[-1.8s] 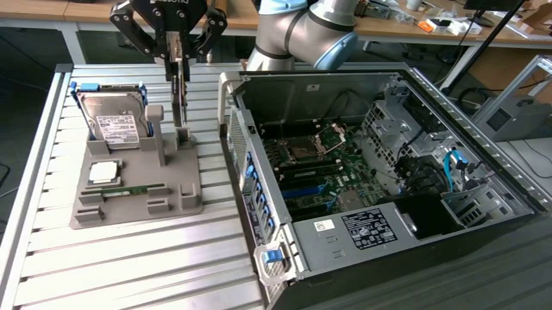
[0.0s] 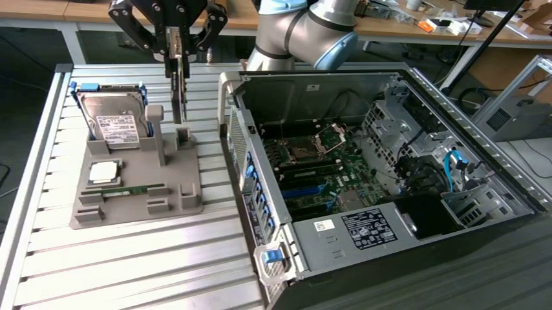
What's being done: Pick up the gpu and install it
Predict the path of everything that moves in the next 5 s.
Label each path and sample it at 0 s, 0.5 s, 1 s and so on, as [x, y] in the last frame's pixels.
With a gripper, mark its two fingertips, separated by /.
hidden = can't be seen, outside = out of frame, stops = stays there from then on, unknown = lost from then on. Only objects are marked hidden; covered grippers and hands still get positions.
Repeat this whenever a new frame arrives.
graphics card: [178, 80] [178, 77] [178, 76] [177, 74] [177, 73] [177, 72] [177, 71] [177, 69] stops
gripper: [184, 72]/[171, 72] [184, 69]/[171, 69] [184, 67]/[171, 67] [184, 66]/[171, 66] [184, 65]/[171, 65] [184, 64]/[171, 64] [184, 63]/[171, 63] [183, 62]/[171, 62] stops

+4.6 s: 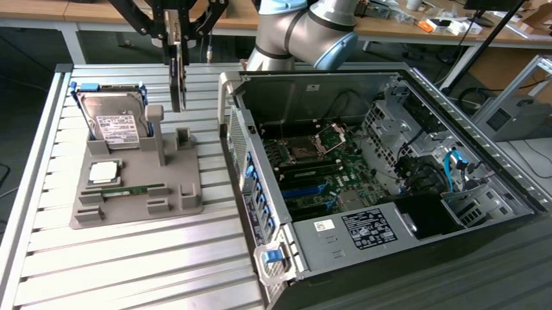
graphics card: [177, 66] [177, 66] [177, 65] [177, 66] [179, 67] [182, 68] [185, 69] [186, 69] [190, 70] stops
gripper: [183, 60]/[170, 59] [183, 58]/[170, 58] [183, 58]/[170, 58] [184, 58]/[171, 58] [185, 59]/[172, 59] [189, 61]/[176, 61] [191, 62]/[178, 62] [193, 62]/[180, 62] [196, 62]/[183, 62] stops

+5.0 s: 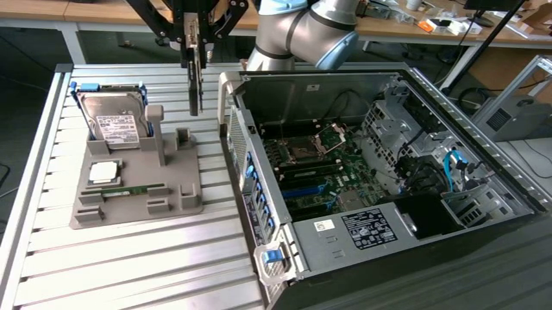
graphics card: [194, 70] [196, 70] [197, 70] [199, 70] [200, 70] [201, 70] stops

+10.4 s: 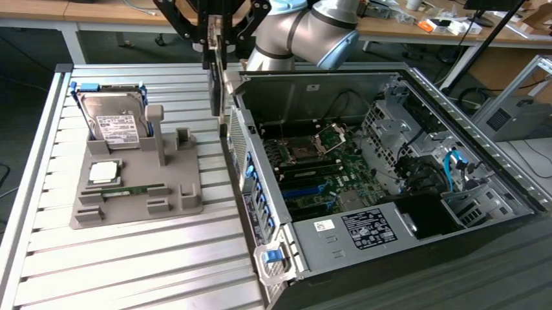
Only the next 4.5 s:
graphics card: [217, 71] [219, 71] [221, 71] [222, 71] [224, 71] [225, 71] [227, 72] stops
gripper: [220, 64]/[208, 64] [222, 64]/[209, 64] [223, 64]/[211, 64] [225, 65]/[212, 64] [226, 65]/[214, 65] [227, 65]/[215, 65] [229, 65]/[216, 65] stops

